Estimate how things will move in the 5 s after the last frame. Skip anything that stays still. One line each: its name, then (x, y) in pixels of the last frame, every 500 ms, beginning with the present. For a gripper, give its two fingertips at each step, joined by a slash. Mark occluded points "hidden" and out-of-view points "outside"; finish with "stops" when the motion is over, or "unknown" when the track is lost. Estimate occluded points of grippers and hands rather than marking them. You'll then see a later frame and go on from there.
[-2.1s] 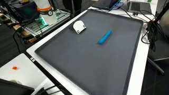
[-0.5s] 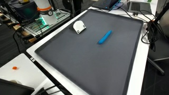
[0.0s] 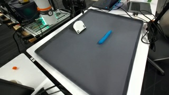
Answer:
white dough scraper: (79, 27) (79, 27) (79, 27) (79, 27) (79, 27) (80, 26) (81, 26) (82, 26) (87, 20) (95, 12) (98, 8)
gripper: (74, 12)/(83, 13) (74, 17)/(82, 20) (75, 20)/(83, 22) (76, 21)/(84, 24) (76, 23)/(85, 25) (78, 25)/(83, 26) (82, 26)/(82, 26) (83, 25)/(84, 26) (88, 20)/(88, 20) (94, 11)/(95, 11) (98, 8)/(98, 7)

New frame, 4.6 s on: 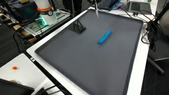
white dough scraper: (97, 10) (99, 8) (104, 8) (110, 9) (113, 16) (113, 22) (114, 25) (114, 27) (113, 28) (113, 29) (112, 29)
gripper: (96, 9)/(96, 9) (98, 8)/(98, 7) (99, 7)/(100, 7) (108, 9)/(108, 8) (111, 16)/(111, 16) (111, 22)/(111, 22) (111, 25)/(111, 25) (112, 27)/(112, 27) (111, 28)/(111, 28) (111, 29)/(111, 28) (110, 29)/(110, 29)

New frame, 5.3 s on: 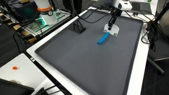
white dough scraper: (111, 30) (110, 29) (108, 29) (107, 27) (110, 24) (111, 24) (111, 25) (111, 27) (111, 29) (110, 30) (110, 31)
gripper: (109, 30)/(109, 30) (108, 30)/(108, 30) (106, 28)/(106, 28) (105, 27)/(105, 27) (108, 24)/(108, 24) (109, 24)/(109, 24) (109, 26)/(109, 26) (109, 28)/(109, 27) (109, 29)/(109, 29) (108, 30)/(108, 30) (107, 31)/(108, 31)

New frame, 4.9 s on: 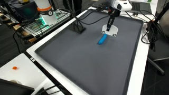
white dough scraper: (110, 31) (109, 31) (108, 32) (106, 32) (107, 30) (108, 28) (108, 29) (107, 31) (105, 33) (105, 33) (104, 34)
gripper: (108, 31)/(108, 31) (107, 32)/(107, 32) (105, 32)/(106, 32) (104, 32)/(104, 31) (104, 31)/(104, 30) (106, 28)/(106, 28) (105, 29)/(106, 29) (104, 31)/(104, 31) (103, 33)/(103, 33) stops

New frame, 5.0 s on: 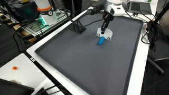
white dough scraper: (104, 34) (104, 34) (104, 34) (104, 32) (104, 31) (105, 30) (106, 30) (106, 32) (106, 33) (106, 35) (105, 36)
gripper: (102, 34)/(103, 34) (102, 34)/(102, 34) (102, 34)/(102, 34) (101, 32)/(101, 32) (102, 30)/(102, 30) (104, 28)/(104, 28) (104, 30)/(104, 30) (104, 33)/(104, 32) (104, 35)/(104, 34) (104, 36)/(104, 35) (103, 37)/(103, 36)

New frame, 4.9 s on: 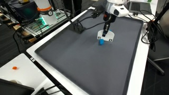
white dough scraper: (106, 36) (105, 37) (104, 37) (103, 36) (101, 34) (97, 29) (92, 24) (88, 19) (85, 21) (82, 22) (81, 23)
gripper: (103, 36)/(103, 36) (102, 37)/(102, 37) (102, 37)/(102, 37) (100, 36)/(100, 36) (99, 34)/(99, 34) (97, 27)/(97, 27) (92, 21)/(93, 21) (87, 18)/(87, 18) (84, 17)/(84, 17) (82, 20)/(83, 20) (82, 22)/(82, 22)

